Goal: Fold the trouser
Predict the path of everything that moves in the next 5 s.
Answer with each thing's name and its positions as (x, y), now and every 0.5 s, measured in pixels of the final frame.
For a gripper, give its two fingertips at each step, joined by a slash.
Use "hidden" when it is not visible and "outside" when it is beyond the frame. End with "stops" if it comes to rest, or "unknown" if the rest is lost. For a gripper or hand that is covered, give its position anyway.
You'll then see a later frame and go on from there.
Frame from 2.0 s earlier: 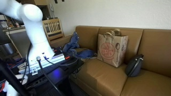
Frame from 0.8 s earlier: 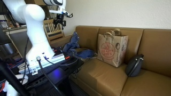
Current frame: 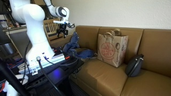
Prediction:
blue denim trousers: (78, 49) (78, 49) (78, 49) (78, 49) (78, 49) (78, 49) (78, 48) (77, 47) (75, 45) (74, 44) (73, 45)
gripper: (65, 38)/(59, 37) (71, 45)/(66, 45) (72, 46)/(68, 45) (78, 48)/(74, 47) (79, 57)/(76, 56) (80, 58)/(77, 55) (81, 56)/(79, 55) (79, 52)/(78, 52) (75, 43)/(75, 43) (74, 34)/(74, 34) (75, 34)/(73, 34)

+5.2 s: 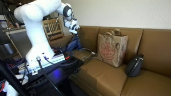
gripper: (76, 35)/(73, 34) (73, 42)/(69, 40) (67, 44)/(63, 41) (64, 44)/(60, 41) (65, 44)/(61, 41) (62, 41)/(57, 40) (61, 42)/(56, 41) (62, 43)/(57, 41) (63, 44)/(58, 43) (64, 42)/(60, 41) (56, 40)/(52, 40)

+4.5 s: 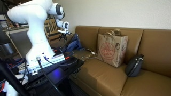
gripper: (65, 42)/(60, 41) (57, 40)/(53, 40) (52, 40)/(49, 41) (54, 43)/(53, 45) (58, 43)/(57, 44) (61, 49)/(60, 47) (62, 51)/(61, 50) (63, 51)/(62, 49) (64, 52)/(62, 50) (62, 54)/(61, 53) (63, 52)/(63, 52)

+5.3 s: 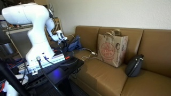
blue denim trousers: (74, 45) (73, 45) (74, 45) (77, 45) (78, 45) (78, 45) (80, 43) (82, 41) (82, 40) (80, 42) (77, 42)
gripper: (68, 48)/(68, 47) (73, 38)/(73, 37) (75, 36)/(75, 36) (80, 34)/(80, 34) (82, 37)/(83, 37) (81, 37)/(82, 37) (82, 32)/(82, 31) (82, 26)/(82, 25) (80, 27)/(80, 26) (73, 31)/(74, 30) (67, 29)/(67, 29)

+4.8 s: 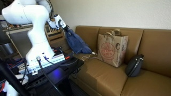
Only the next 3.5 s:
blue denim trousers: (78, 43) (76, 39) (77, 41) (79, 45) (81, 49) (81, 49) (81, 48) (82, 50)
gripper: (68, 32)/(68, 31) (70, 24)/(70, 23) (79, 20)/(79, 19) (80, 35)/(81, 34) (75, 44)/(75, 44) (75, 41)/(75, 40) (75, 38)/(76, 38) (79, 45)/(81, 44)

